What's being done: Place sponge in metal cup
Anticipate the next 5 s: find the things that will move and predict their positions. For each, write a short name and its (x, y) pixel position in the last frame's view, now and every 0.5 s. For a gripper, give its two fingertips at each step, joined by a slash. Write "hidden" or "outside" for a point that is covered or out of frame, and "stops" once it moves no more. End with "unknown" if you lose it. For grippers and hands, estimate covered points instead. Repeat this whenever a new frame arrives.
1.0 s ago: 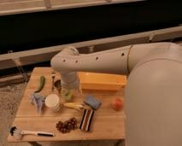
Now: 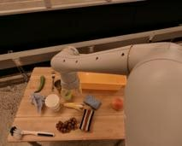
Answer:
striped sponge: (87, 120) (87, 120) (87, 120) (87, 120) (87, 120) (87, 120) (87, 120) (87, 120) (88, 121) (86, 119) (82, 105)
robot's right gripper: (63, 96)/(81, 94) (63, 96)/(81, 94) (63, 96)/(81, 94) (69, 103)/(87, 103) (73, 113)/(90, 113) (77, 115)/(93, 117) (79, 115)/(94, 117) (80, 115)/(96, 118) (87, 116)/(91, 117) (88, 114)/(89, 114) (83, 101)/(84, 102)

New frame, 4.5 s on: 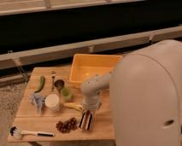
striped sponge: (86, 119) (82, 105) (78, 91) (72, 83) (65, 76) (62, 74) (61, 75) (63, 80) (61, 78) (60, 76) (59, 78)
robot's right gripper: (88, 114)/(89, 114) (83, 101)/(84, 102) (77, 86)/(79, 86) (71, 75)/(73, 75) (65, 72)/(66, 72) (61, 70)/(62, 69) (60, 70)/(62, 70) (62, 73)/(63, 73) (60, 72)/(62, 72) (59, 70)/(60, 70) (53, 72)/(64, 71)

